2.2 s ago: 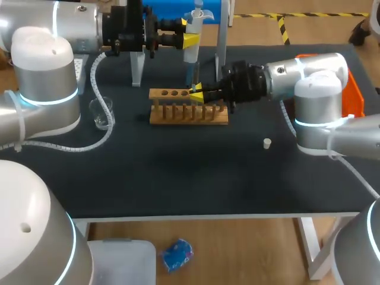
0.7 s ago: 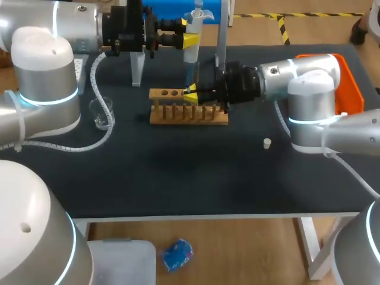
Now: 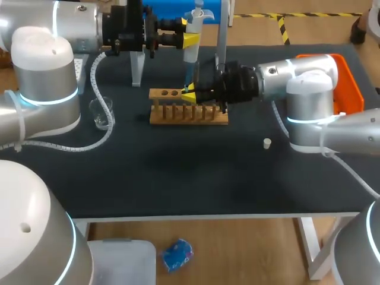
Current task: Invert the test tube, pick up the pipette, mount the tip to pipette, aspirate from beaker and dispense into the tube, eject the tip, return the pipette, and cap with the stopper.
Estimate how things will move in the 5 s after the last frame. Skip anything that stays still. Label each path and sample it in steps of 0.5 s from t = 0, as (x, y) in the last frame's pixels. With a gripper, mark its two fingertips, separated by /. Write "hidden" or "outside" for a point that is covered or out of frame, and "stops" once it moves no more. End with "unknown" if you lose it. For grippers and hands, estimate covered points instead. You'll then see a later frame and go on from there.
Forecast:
robot's right gripper: (179, 96)/(179, 94) (179, 96)/(179, 94) (180, 96)/(179, 94) (180, 97)/(179, 95) (180, 96)/(179, 95) (179, 96)/(179, 94) (179, 95)/(179, 94) (179, 94)/(179, 93) (179, 93)/(179, 91) (180, 91)/(179, 82) (193, 107)/(189, 82)

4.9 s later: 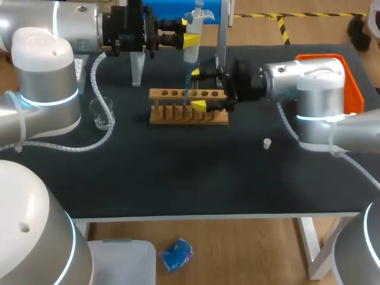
white and blue pipette: (192, 43) (192, 43) (176, 44) (140, 45) (95, 50) (93, 56) stops
clear pipette tip: (185, 100) (185, 100) (172, 99) (141, 98) (103, 99) (104, 104) stops
robot's left gripper: (199, 29)/(200, 36) (199, 29)/(200, 36) (197, 30)/(198, 36) (142, 28)/(144, 35) (92, 33)/(91, 40) (97, 42)/(96, 49) stops
robot's right gripper: (188, 103)/(184, 80) (209, 114)/(204, 89) (209, 115)/(204, 89) (209, 115)/(204, 89) (209, 115)/(204, 89) (209, 115)/(204, 89) (209, 115)/(204, 89) (182, 114)/(179, 88) (147, 128)/(147, 104) (129, 133)/(132, 109) (123, 133)/(128, 110)

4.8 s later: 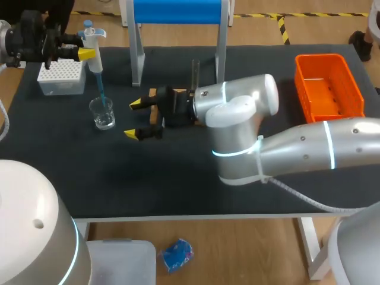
white and blue pipette: (94, 58) (94, 58) (93, 61) (92, 65) (92, 70) (91, 72) stops
clear pipette tip: (105, 106) (105, 106) (105, 108) (104, 112) (105, 116) (105, 117) stops
robot's left gripper: (97, 44)/(95, 50) (97, 44)/(95, 50) (93, 45)/(92, 52) (94, 51)/(93, 57) (94, 56)/(93, 62) (92, 58)/(91, 64) stops
robot's right gripper: (124, 133)/(128, 109) (123, 134)/(127, 110) (123, 134)/(127, 110) (122, 134)/(127, 110) (122, 134)/(127, 110) (122, 134)/(127, 110) (122, 134)/(127, 110) (122, 134)/(127, 110) (122, 133)/(127, 110) (119, 100)/(125, 75) (114, 66)/(118, 40)

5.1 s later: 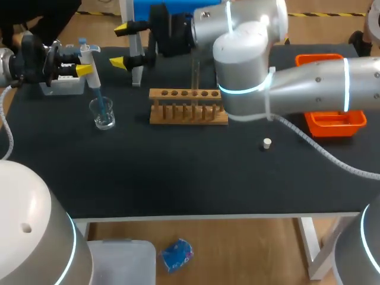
robot's right gripper: (110, 62)/(113, 36) (98, 49)/(99, 31) (88, 32)/(88, 32) (79, 33)/(79, 33) (73, 34)/(73, 34) (75, 36)/(75, 36) (77, 37)/(77, 37) (78, 39)/(78, 39) (80, 44)/(80, 44) (80, 44)/(80, 44) (84, 33)/(84, 20)

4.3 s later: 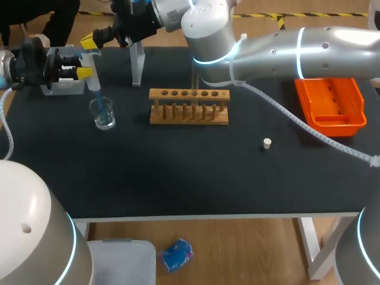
white and blue pipette: (91, 78) (91, 77) (91, 76) (91, 74) (91, 74) (91, 74) (91, 74) (91, 74) (91, 74) (91, 74) (89, 63)
robot's left gripper: (93, 62)/(92, 68) (93, 60)/(92, 66) (93, 60)/(92, 66) (93, 60)/(92, 66) (93, 60)/(92, 66) (93, 60)/(92, 66) (93, 60)/(92, 66) (93, 60)/(92, 66) (93, 60)/(92, 66) (92, 60)/(92, 65) (90, 49)/(89, 55)
robot's right gripper: (81, 47)/(81, 46) (77, 39)/(77, 33) (117, 21)/(118, 0) (192, 33)/(192, 9) (238, 65)/(238, 42) (226, 79)/(226, 56) (217, 78)/(218, 57) stops

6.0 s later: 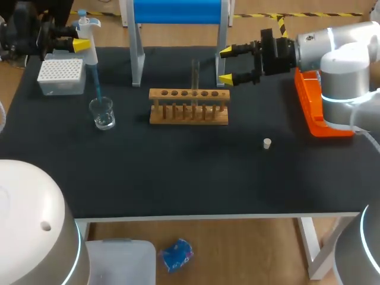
white and blue pipette: (89, 50) (91, 43) (124, 13) (132, 11) (153, 9) (185, 11) (196, 13) stops
clear pipette tip: (101, 106) (104, 99) (128, 69) (134, 62) (154, 56) (184, 42) (195, 49) (198, 53) stops
robot's left gripper: (91, 34)/(90, 41) (93, 24)/(92, 31) outside outside outside outside outside outside outside outside outside

